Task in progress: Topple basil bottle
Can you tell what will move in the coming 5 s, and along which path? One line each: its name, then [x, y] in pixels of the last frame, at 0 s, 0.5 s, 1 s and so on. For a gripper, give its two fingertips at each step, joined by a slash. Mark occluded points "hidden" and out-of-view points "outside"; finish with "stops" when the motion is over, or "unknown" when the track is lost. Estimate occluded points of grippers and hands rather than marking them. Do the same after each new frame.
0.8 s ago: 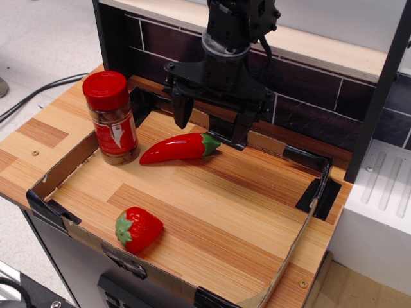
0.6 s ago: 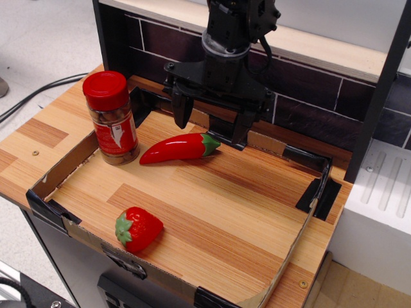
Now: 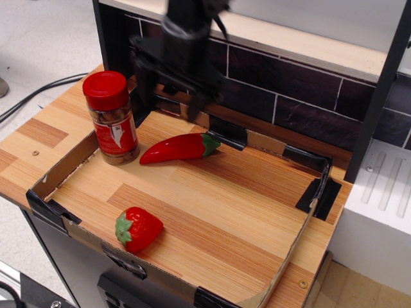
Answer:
basil bottle with red cap: [112, 119] [112, 119] [112, 119] [109, 126] [110, 132] [107, 134] [115, 136] [148, 142] [181, 147] [212, 185] [223, 230]
black robot gripper: [145, 101]/[192, 120] [115, 73]/[159, 93] [104, 80]/[145, 100] [89, 92]/[131, 112] [86, 99]/[127, 120] [81, 101]/[118, 123] [88, 102]/[125, 125] [120, 105]/[165, 127] [152, 109]/[206, 129] [185, 141]/[242, 163] [207, 180]/[261, 205]

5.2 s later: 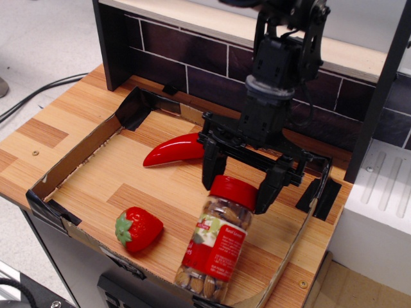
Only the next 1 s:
basil bottle with red cap: [217, 239] [222, 238] [231, 234]
black robot gripper: [208, 189]/[260, 213] [218, 193]/[266, 218] [227, 185]/[276, 211]

